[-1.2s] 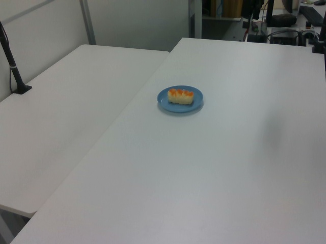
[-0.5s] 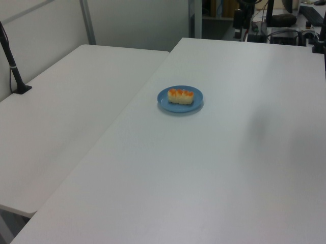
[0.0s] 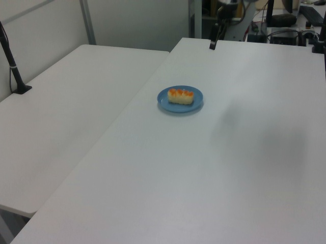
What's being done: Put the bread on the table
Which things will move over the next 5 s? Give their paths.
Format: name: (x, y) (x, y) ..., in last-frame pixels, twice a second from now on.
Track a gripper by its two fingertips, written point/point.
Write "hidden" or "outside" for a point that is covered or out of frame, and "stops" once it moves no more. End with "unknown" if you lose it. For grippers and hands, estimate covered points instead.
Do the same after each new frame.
yellow bread with orange top: (181, 97) (181, 97) (181, 97) (181, 97) (179, 95) (184, 81) (220, 53) (259, 46) (276, 55) (274, 65) (268, 72)
gripper: (222, 39)/(213, 48) (207, 65)/(200, 75) (196, 76)/(187, 87) (191, 85)/(180, 95) (186, 94)/(178, 101) (185, 80)/(180, 86) (222, 47)/(217, 53) (262, 41)/(261, 46) (285, 51)/(285, 56) (275, 66)/(273, 71) (273, 67)/(267, 76)

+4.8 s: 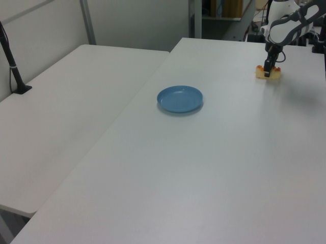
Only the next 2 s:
gripper: (272, 69)/(268, 76) (275, 61)/(269, 71) (274, 30)/(264, 36) (264, 21)/(252, 26) (252, 26)/(244, 33)

